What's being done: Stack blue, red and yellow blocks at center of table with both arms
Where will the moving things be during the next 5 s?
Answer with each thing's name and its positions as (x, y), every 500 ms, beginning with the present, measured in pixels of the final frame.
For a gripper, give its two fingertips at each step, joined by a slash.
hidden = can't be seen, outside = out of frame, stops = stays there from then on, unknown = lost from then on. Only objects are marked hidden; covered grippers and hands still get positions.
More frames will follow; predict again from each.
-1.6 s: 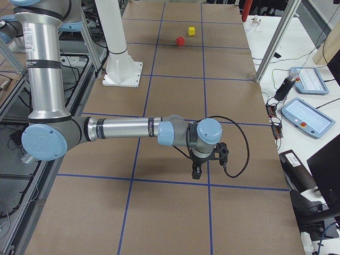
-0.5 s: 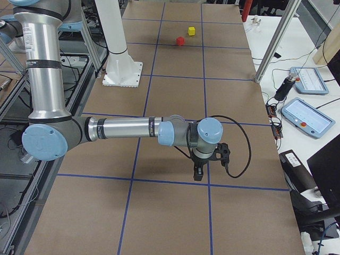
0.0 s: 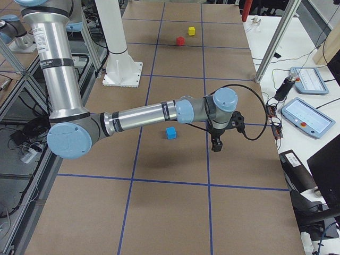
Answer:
blue block: (171, 133) (171, 133) (171, 133) (171, 133) (171, 133) (177, 124) (185, 112) (191, 100) (191, 89) (190, 78) (189, 73)
robot's right gripper: (210, 135)/(214, 152) (199, 113)/(204, 127) (184, 117)/(189, 130) (176, 119)/(179, 132) (170, 125)/(173, 137) (170, 128)/(172, 138) (174, 123)/(175, 130) (193, 93)/(194, 100) (197, 76)/(198, 81) (192, 70)/(193, 75) (189, 70)/(189, 75)

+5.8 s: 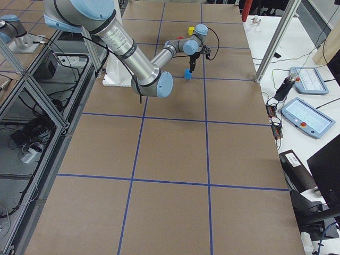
robot's left gripper: outside outside/(193, 4) (186, 16)/(188, 21) (181, 27)/(186, 32) (178, 32)/(183, 38) (179, 36)/(184, 41) (179, 37)/(184, 42) (179, 37)/(183, 43) (178, 38)/(181, 42) (180, 37)/(182, 41) (185, 43)/(186, 47)
robot's right gripper: (189, 64)/(190, 73) (201, 68)/(201, 78) (209, 89)/(212, 99) (211, 103)/(215, 114) (212, 105)/(216, 116) stops

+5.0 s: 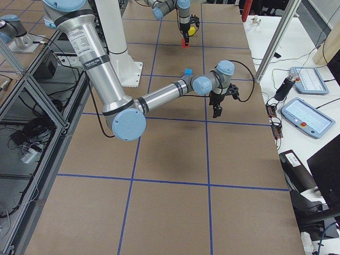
red block: (185, 43) (186, 51) (187, 60) (188, 68) stops
robot's left gripper: (185, 42)/(186, 46) (189, 55)/(188, 60) (191, 63)/(190, 68) (189, 65)/(188, 69) (189, 65)/(188, 70) (188, 64)/(187, 71) (189, 60)/(188, 67) (195, 41)/(195, 47) (199, 25)/(199, 31) (195, 19)/(195, 25) (194, 21)/(195, 27)

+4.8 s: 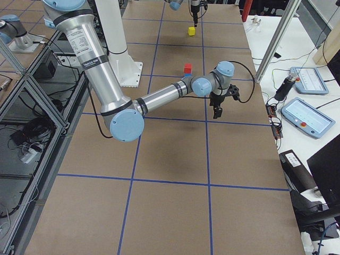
yellow block: (191, 31) (191, 31) (191, 31) (191, 31) (191, 31) (191, 31) (191, 31) (191, 31) (191, 30) (192, 32) (193, 39)
robot's left gripper: (193, 20)/(194, 26) (194, 22)/(195, 28) (193, 22)/(194, 28) (192, 23)/(193, 29) (191, 26)/(192, 32) (190, 27)/(191, 33) (190, 27)/(191, 33) (189, 28)/(189, 34) (189, 29)/(189, 32) (192, 27)/(192, 31) (192, 35)/(192, 39)

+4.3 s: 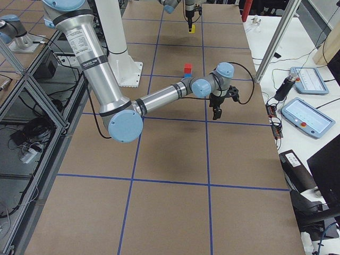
yellow block: (191, 29) (192, 36) (193, 43) (192, 51) (191, 59) (191, 61) stops
robot's left gripper: (189, 27)/(189, 31) (194, 30)/(194, 34) (191, 43)/(190, 47) (190, 53)/(189, 57) (189, 57)/(188, 62) (188, 60)/(188, 64) stops

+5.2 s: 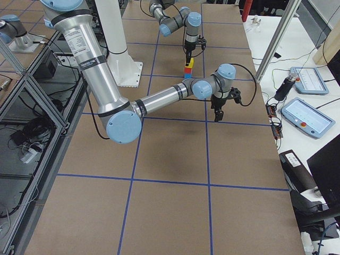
robot's left gripper: (186, 61)/(186, 65) (186, 59)/(186, 66) (185, 52)/(185, 59) (191, 27)/(189, 33) (199, 8)/(198, 14) outside/(199, 1) outside outside outside stops
robot's right gripper: (212, 109)/(216, 121) (213, 109)/(216, 121) (214, 109)/(218, 121) (215, 112)/(219, 124) (224, 124)/(228, 137) (224, 148)/(226, 166) (210, 156)/(210, 174) (205, 161)/(205, 179) (204, 158)/(203, 176) (201, 161)/(199, 179) (198, 164)/(196, 183)

